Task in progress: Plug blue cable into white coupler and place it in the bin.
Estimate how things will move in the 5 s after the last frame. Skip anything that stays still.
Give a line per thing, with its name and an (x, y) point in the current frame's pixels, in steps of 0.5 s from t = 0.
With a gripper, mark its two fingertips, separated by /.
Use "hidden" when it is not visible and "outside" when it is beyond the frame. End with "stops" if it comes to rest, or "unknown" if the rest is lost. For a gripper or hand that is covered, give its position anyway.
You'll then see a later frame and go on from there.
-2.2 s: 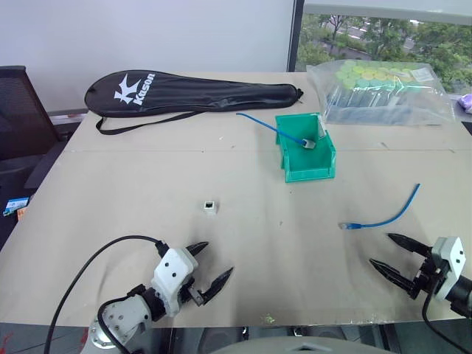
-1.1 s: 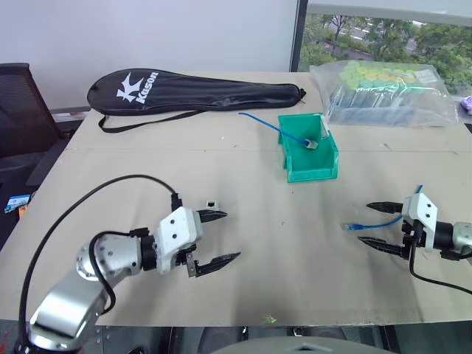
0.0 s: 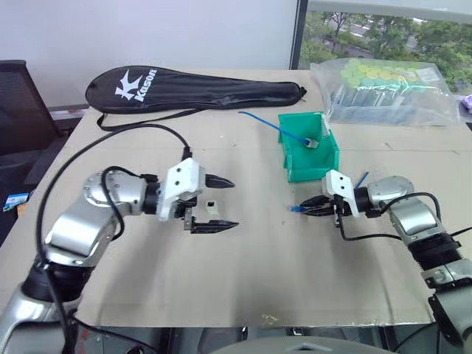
blue network cable: (333, 201) (334, 205) (334, 203) (332, 199) (341, 192) (354, 189) (361, 188) (366, 176) (369, 159) (363, 159) (363, 159)
left gripper: (235, 185)/(239, 223) (266, 192)/(270, 225) (285, 196)/(290, 221) (290, 202)/(295, 212) (307, 205)/(309, 209) (321, 206)/(322, 208) (323, 205)/(327, 210) (292, 175)/(304, 192) (228, 172)/(251, 187) (195, 208)/(223, 215) (205, 196)/(231, 203)
right gripper: (299, 205)/(301, 212) (328, 198)/(317, 227) (353, 220)/(334, 244) (357, 221)/(336, 243) (349, 217)/(336, 229) (336, 206)/(332, 211) (328, 194)/(326, 198) (331, 182)/(328, 186) (327, 168)/(323, 172) (320, 169)/(316, 174) (320, 169)/(316, 173)

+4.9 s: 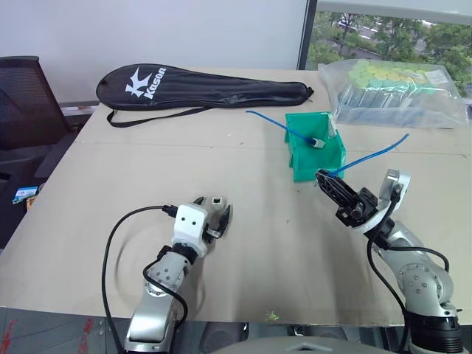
blue network cable: (363, 159) (364, 158) (354, 150) (329, 137) (319, 138) (317, 146) (311, 154) (304, 164) (299, 166) (304, 162) (309, 147)
white coupler: (218, 202) (218, 202) (237, 197) (271, 190) (284, 195) (282, 200) (281, 206) (278, 214) (274, 215) (276, 211) (287, 190)
blue cable with attached coupler: (288, 129) (288, 129) (288, 129) (288, 129) (288, 129) (288, 129) (288, 129) (286, 130) (279, 134) stops
left gripper: (204, 196)/(230, 204) (206, 195)/(234, 198) (237, 192)/(246, 195) (276, 186)/(281, 195) (289, 192)/(294, 204) (287, 196)/(290, 208) (286, 202)/(289, 213) (283, 209)/(286, 219) (279, 210)/(282, 225) (272, 208)/(279, 242) (255, 198)/(268, 227)
right gripper: (319, 169)/(315, 173) (322, 169)/(319, 173) (310, 170)/(307, 175) (283, 172)/(280, 180) (277, 176)/(275, 183) (280, 183)/(278, 191) (277, 194)/(275, 201) (273, 202)/(271, 209) (269, 204)/(267, 211) (275, 201)/(272, 209) (306, 182)/(298, 193)

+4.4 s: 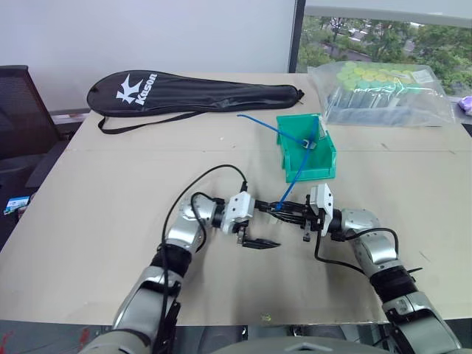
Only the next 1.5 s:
blue network cable: (303, 164) (308, 150) (313, 135) (316, 124)
white coupler: (274, 215) (285, 194) (295, 173) (302, 156)
blue cable with attached coupler: (280, 132) (280, 133) (280, 134) (284, 142)
left gripper: (276, 209)/(281, 245) (259, 200)/(270, 230) (242, 190)/(260, 215) (224, 199)/(249, 221)
right gripper: (269, 204)/(267, 212) (300, 186)/(293, 196) (331, 167)/(318, 181) (361, 170)/(343, 187)

